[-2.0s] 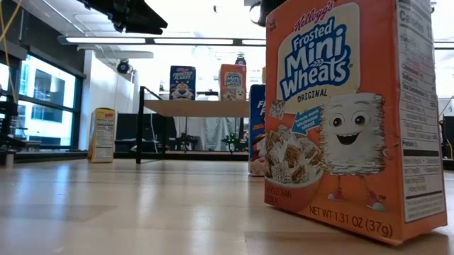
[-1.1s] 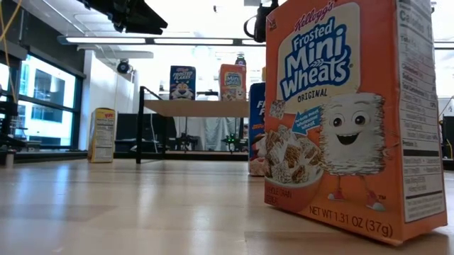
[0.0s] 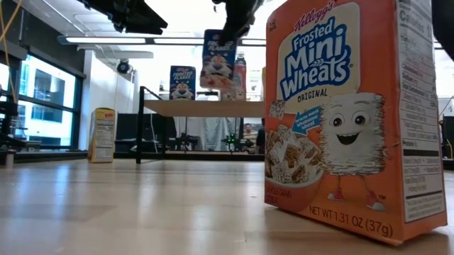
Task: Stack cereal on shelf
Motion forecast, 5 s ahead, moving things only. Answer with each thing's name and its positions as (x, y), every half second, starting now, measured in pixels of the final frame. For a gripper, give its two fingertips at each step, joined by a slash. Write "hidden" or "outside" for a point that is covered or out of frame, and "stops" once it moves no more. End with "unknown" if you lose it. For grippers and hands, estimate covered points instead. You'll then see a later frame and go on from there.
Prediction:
blue Frosted Flakes box: (219, 59) (214, 69) (206, 63) (205, 62) (211, 70) (210, 75) stops
robot's right gripper: (220, 50)/(221, 54) (217, 61)/(217, 63) (209, 55)/(210, 57) (208, 55)/(209, 57) (211, 61)/(212, 63) (210, 66)/(211, 68) (211, 66)/(213, 69) (210, 58)/(212, 62) (224, 45)/(224, 50) (250, 29)/(250, 38) (281, 18)/(279, 29)

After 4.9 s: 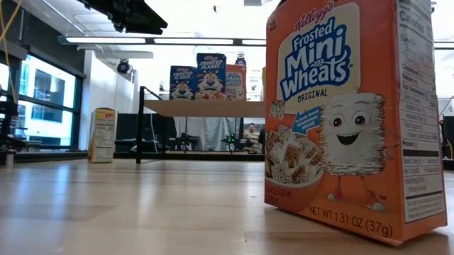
robot's left gripper: (163, 32)/(167, 27) (163, 32)/(167, 27) (163, 32)/(167, 27) (163, 32)/(167, 27) (163, 32)/(167, 27) (163, 32)/(167, 27) (165, 27)/(168, 23) (167, 19)/(172, 14) (182, 11)/(186, 9) (199, 30)/(201, 29) (205, 47)/(205, 45)
robot's right gripper: (273, 19)/(273, 30) (314, 13)/(309, 26) (350, 36)/(341, 49) (355, 72)/(346, 83) (353, 79)/(345, 88) stops

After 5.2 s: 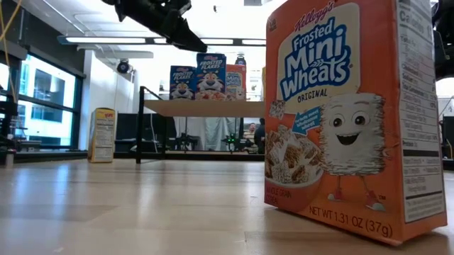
blue Frosted Flakes box: (211, 77) (211, 77) (211, 77) (211, 77) (211, 77) (211, 77) (194, 73) (181, 65) (177, 67) (178, 73) (180, 74)
robot's left gripper: (206, 52)/(206, 49) (206, 53)/(206, 49) (209, 62)/(209, 58) (209, 65)/(210, 62) (209, 65)/(209, 63) (209, 65)/(209, 63) (197, 58)/(197, 57) (181, 49)/(180, 47) (178, 50)/(176, 48) (180, 60)/(178, 57) (181, 58)/(179, 55)

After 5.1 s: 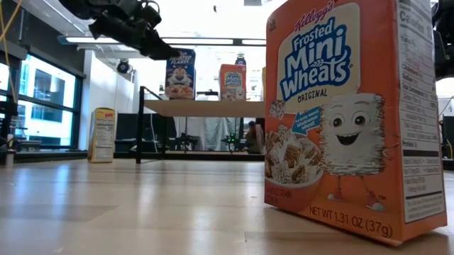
robot's left gripper: (181, 59)/(180, 56) (181, 63)/(180, 60) (183, 67)/(182, 64) (183, 67)/(182, 63) (181, 60)/(180, 56) (176, 43)/(176, 38) (180, 18)/(178, 8) outside outside stops
robot's right gripper: (353, 79)/(345, 88) (353, 79)/(345, 88) (353, 79)/(345, 88) (353, 79)/(345, 88) (353, 79)/(345, 88) (353, 79)/(345, 88) (353, 79)/(345, 88) (353, 79)/(345, 88) (358, 70)/(345, 82) (361, 51)/(348, 75) (370, 8)/(350, 38)

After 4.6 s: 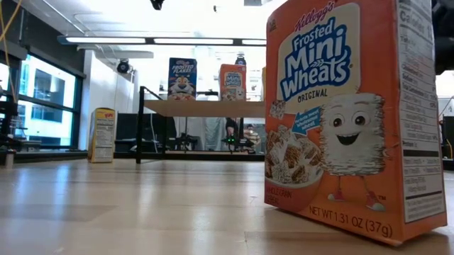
orange Mini Wheats box: (353, 111) (353, 111) (353, 111) (353, 111) (353, 111) (353, 111) (353, 111) (353, 111) (353, 111) (334, 90) (309, 62)
robot's right gripper: (361, 45)/(348, 71) outside/(353, 26) outside outside/(307, 1) outside/(296, 4) outside/(313, 12) outside/(321, 32) outside/(326, 44) outside/(332, 56) (304, 29)/(341, 81) (313, 39)/(333, 69)

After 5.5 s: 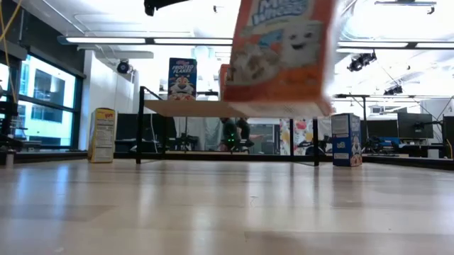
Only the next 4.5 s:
orange Mini Wheats box: (285, 35) (274, 43) (263, 51) (252, 59) (244, 59) (239, 63) (238, 68) (236, 73) (235, 76) (236, 78)
robot's left gripper: outside (186, 8)/outside (183, 20)/(185, 8) stops
robot's right gripper: (269, 7)/(280, 30) (245, 10)/(249, 22) (250, 36)/(250, 41) (250, 51)/(248, 52) (243, 48)/(242, 50) (238, 50)/(236, 51) (237, 60)/(235, 62) (235, 67)/(233, 68) stops

